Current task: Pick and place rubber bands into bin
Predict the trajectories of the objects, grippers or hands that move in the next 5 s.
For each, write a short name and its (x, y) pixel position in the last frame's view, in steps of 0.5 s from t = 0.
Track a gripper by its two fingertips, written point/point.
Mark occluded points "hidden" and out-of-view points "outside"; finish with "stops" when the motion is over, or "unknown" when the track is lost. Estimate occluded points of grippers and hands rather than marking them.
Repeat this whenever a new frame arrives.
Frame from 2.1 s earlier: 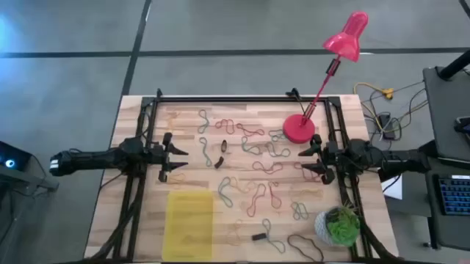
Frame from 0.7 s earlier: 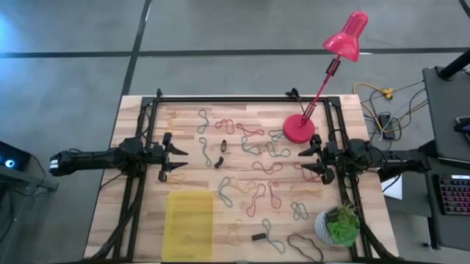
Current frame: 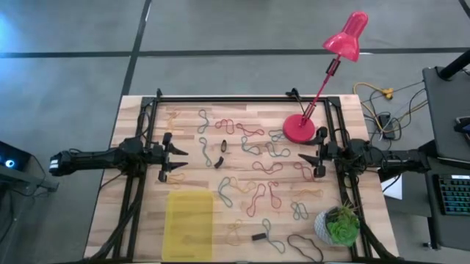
red rubber band: (307, 172) (307, 172) (307, 172) (307, 172) (307, 172) (307, 172) (306, 172) (305, 172) (283, 172) hidden (203, 205)
robot's right gripper: (297, 154)/(297, 144) (299, 143)/(297, 143) (300, 145)/(297, 144) (310, 171)/(313, 165) (309, 177)/(311, 168) (302, 174)/(309, 169) (299, 174)/(306, 170) (299, 169)/(299, 168) (255, 167)/(255, 167) (206, 182)/(206, 182) (200, 208)/(200, 208)

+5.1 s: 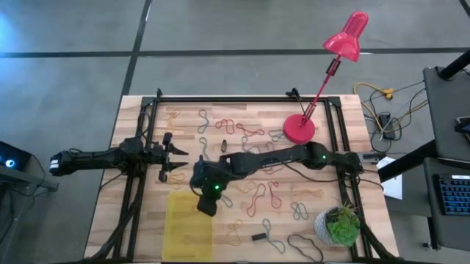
red rubber band: (203, 205) (209, 206) (214, 208) (214, 208) (214, 209) (213, 210) (208, 208) (201, 215) (197, 221) stops
robot's right gripper: (200, 211)/(200, 210) (197, 209)/(198, 204) (220, 202)/(217, 192) (219, 210)/(218, 199) (215, 211)/(215, 202) (213, 210)/(213, 204) (206, 201)/(206, 201) (199, 206)/(199, 206) (206, 206)/(204, 198) (235, 204)/(233, 194) (251, 208)/(253, 198)

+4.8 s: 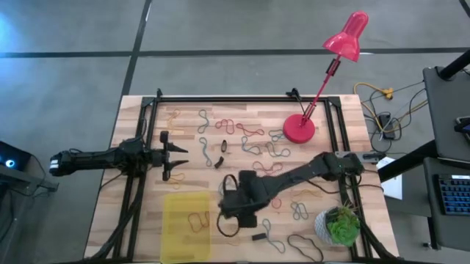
robot's left gripper: (190, 154)/(189, 161) (185, 150)/(181, 154) (174, 134)/(169, 139) (197, 127)/(200, 133) (178, 119)/(183, 124) (173, 130)/(178, 133) (171, 130)/(175, 134) (172, 129)/(176, 132) (175, 130)/(176, 131) (168, 125)/(170, 126) (167, 128)/(173, 130)
robot's right gripper: (245, 205)/(245, 195) (258, 214)/(261, 204) (250, 202)/(255, 193) (268, 173)/(274, 167) (266, 164)/(272, 159) (262, 151)/(267, 145) (258, 154)/(262, 148) (257, 153)/(262, 147) stops

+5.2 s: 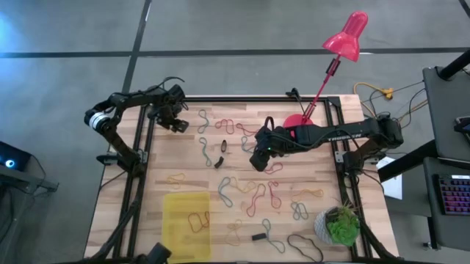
yellow rubber band: (171, 125) (171, 125) (171, 124) (171, 124) (171, 123) (174, 124) (176, 126) (177, 128) stops
robot's left gripper: (170, 128)/(175, 131) (173, 129)/(178, 131) (177, 132)/(182, 133) (165, 122)/(168, 122) (165, 122)/(166, 123) (174, 128)/(175, 129) (183, 117)/(184, 117) (179, 124)/(186, 126) (175, 122)/(182, 124) (179, 124)/(182, 124) (183, 125)/(183, 125)

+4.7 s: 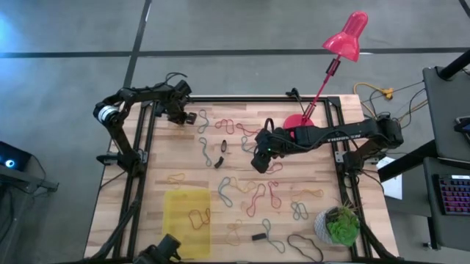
yellow rubber band: (178, 128) (181, 128) (186, 134) (187, 134) (187, 134) (187, 134) (188, 136) (190, 136) stops
robot's left gripper: (180, 124)/(181, 124) (188, 128)/(188, 128) (195, 122)/(195, 122) (184, 132)/(189, 135) (185, 135)/(188, 137) (190, 139)/(190, 139) (198, 126)/(198, 126) (193, 127)/(197, 129) (193, 124)/(198, 125) (192, 123)/(192, 123) (195, 120)/(195, 120)

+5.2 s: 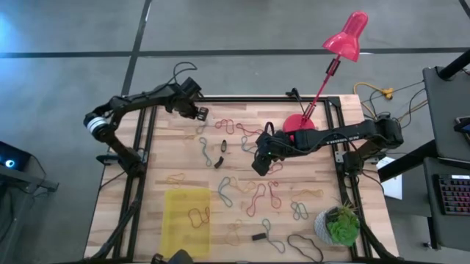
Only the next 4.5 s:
yellow rubber band: (192, 134) (192, 134) (192, 134) (191, 135) (190, 135) (188, 136) (181, 156) (173, 182) (181, 210) (184, 213)
robot's left gripper: (195, 115)/(195, 115) (187, 136)/(189, 137) (187, 135)/(192, 138) (188, 138)/(193, 141) (193, 143)/(193, 144) (198, 135)/(198, 135) (185, 142)/(185, 142) (172, 191)/(172, 191) (178, 208)/(179, 210) (176, 184)/(180, 192)

